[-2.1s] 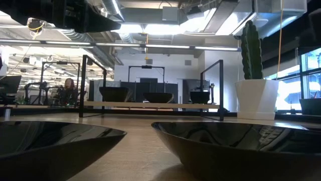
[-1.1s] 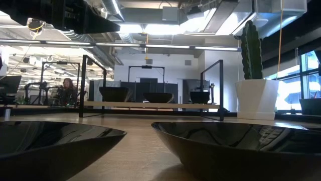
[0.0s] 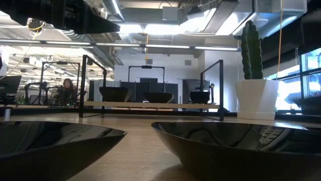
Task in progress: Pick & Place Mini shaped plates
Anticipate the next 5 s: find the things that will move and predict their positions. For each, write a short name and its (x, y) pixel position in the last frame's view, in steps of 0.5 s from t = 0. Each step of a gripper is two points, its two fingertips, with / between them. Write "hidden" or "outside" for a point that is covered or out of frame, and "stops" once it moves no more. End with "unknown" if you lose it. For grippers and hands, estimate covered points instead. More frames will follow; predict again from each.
small black square dish: (311, 104) (230, 65) (199, 70) (196, 81) (197, 87) (198, 88) (198, 90) (200, 95) stops
robot's right gripper: outside (230, 60)/(230, 60) (201, 73)/(201, 73) (199, 86)/(199, 86) (201, 89)/(201, 89) (201, 89)/(201, 89) (202, 89)/(202, 89) (202, 91)/(202, 90) (174, 57)/(174, 56) outside (254, 22)/(254, 22)

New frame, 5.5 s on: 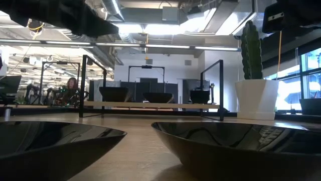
black teardrop dish: (45, 148) (45, 148) (45, 148) (45, 148) (45, 148) (45, 148) (39, 137) (75, 80) (149, 37) (161, 72) (161, 81)
robot's left gripper: (119, 31)/(119, 30) (63, 50)/(62, 50) (73, 19)/(65, 13) (72, 43)/(35, 4) (52, 111)/(6, 91) (52, 130)/(4, 119) (41, 141)/(15, 139) (85, 50)/(84, 50) (148, 41)/(148, 41) (158, 74)/(158, 74) (155, 79)/(155, 79)
robot's right gripper: outside (275, 10)/(275, 10) (275, 11)/(275, 11) (276, 18)/(275, 18) (277, 23)/(276, 23) (277, 25)/(276, 25) (278, 26)/(277, 26) (278, 27)/(277, 27) (278, 27)/(277, 27) (278, 31)/(277, 31) (278, 33)/(277, 33)

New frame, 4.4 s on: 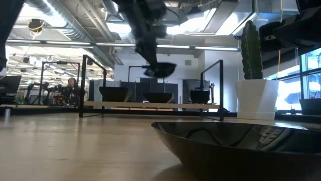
black teardrop dish: (160, 70) (161, 80) (162, 83) (160, 91) (158, 96) (158, 97) (156, 97) stops
robot's left gripper: (156, 67)/(156, 67) (156, 77)/(156, 77) (157, 80)/(157, 80) (155, 85)/(155, 86) (155, 79)/(157, 80) (176, 77)/(176, 77) (170, 98)/(170, 98) (176, 83)/(176, 83) (152, 32)/(152, 32) (114, 19)/(114, 19) (114, 34)/(114, 34)
robot's right gripper: (278, 30)/(277, 30) (278, 33)/(277, 33) (278, 33)/(277, 33) (278, 33)/(277, 33) (278, 33)/(277, 33) (278, 33)/(277, 33) (278, 33)/(277, 33) (278, 33)/(277, 33) (279, 37)/(278, 38) (277, 35)/(276, 35) (276, 54)/(275, 54)

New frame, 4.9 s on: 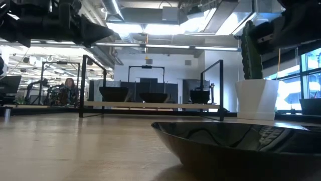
small black square dish: (317, 133) (317, 133) (317, 133) (317, 133) (317, 133) (317, 133) (317, 133) (317, 133) (317, 133) (313, 133) (308, 132)
robot's left gripper: (114, 32)/(114, 32) (114, 34)/(114, 34) (114, 35)/(114, 35) (113, 39)/(113, 39) (113, 39)/(113, 39) outside (116, 25)/(116, 24) stops
robot's right gripper: (272, 43)/(271, 44) outside outside outside outside outside outside outside outside outside outside

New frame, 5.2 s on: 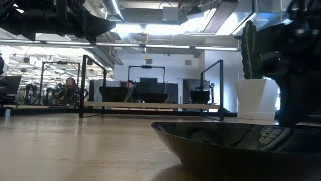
small black square dish: (306, 132) (298, 132) (298, 132) (293, 131) (278, 130) (264, 128) (264, 128) (264, 128) (263, 128) stops
robot's left gripper: (116, 26)/(116, 25) (116, 26)/(116, 26) (116, 26)/(116, 26) (116, 30)/(115, 29) (116, 30)/(115, 29) (116, 30)/(115, 29) (115, 31)/(115, 31) (115, 32)/(115, 32) stops
robot's right gripper: (288, 128)/(287, 128) (264, 121)/(263, 121) (299, 65)/(297, 65) outside outside (281, 129)/(280, 129) (286, 93)/(276, 91) (300, 140)/(270, 124) (280, 115)/(258, 102) (282, 126)/(261, 112) (281, 134)/(262, 120)

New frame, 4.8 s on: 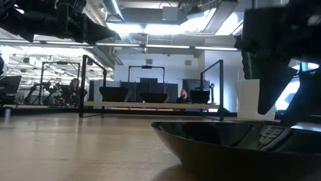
small black square dish: (261, 128) (261, 128) (261, 128) (250, 116) (218, 80) (190, 60) (193, 76) (198, 82) (198, 82) (196, 84) (198, 86)
robot's right gripper: (279, 127)/(260, 114) (282, 134)/(264, 120) (277, 132)/(266, 123) (271, 127)/(269, 126) (229, 64)/(229, 64) (187, 61)/(187, 61) (191, 78)/(191, 78) (200, 78)/(200, 78) (199, 79)/(199, 79) (197, 81)/(197, 81) (199, 83)/(199, 83)

